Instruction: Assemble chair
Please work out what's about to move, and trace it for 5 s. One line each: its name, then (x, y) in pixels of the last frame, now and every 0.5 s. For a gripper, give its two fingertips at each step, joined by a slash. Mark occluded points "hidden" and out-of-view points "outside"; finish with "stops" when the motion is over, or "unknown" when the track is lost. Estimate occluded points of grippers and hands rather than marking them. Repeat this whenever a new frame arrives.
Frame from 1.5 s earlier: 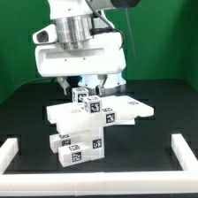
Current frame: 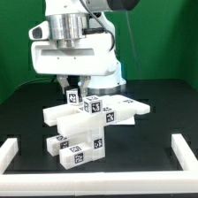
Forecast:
gripper: (70, 94)/(80, 95) (74, 94)/(76, 97) (70, 94)/(84, 97) (65, 97)/(89, 97) (62, 97)/(90, 96) (71, 96)/(81, 97) (75, 96)/(78, 98) (78, 96)/(77, 99) (79, 95)/(75, 100) (66, 95)/(81, 99) (63, 98)/(86, 99)

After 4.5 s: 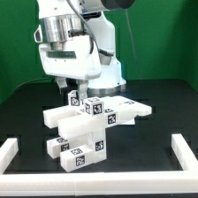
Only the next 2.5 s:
white chair assembly: (92, 127) (92, 127) (89, 127) (88, 128) (86, 128) (86, 128)
gripper: (66, 95)/(81, 99) (63, 98)/(86, 99) (71, 98)/(78, 99) (72, 97)/(75, 100) (72, 97)/(75, 100) (73, 76)/(78, 78)

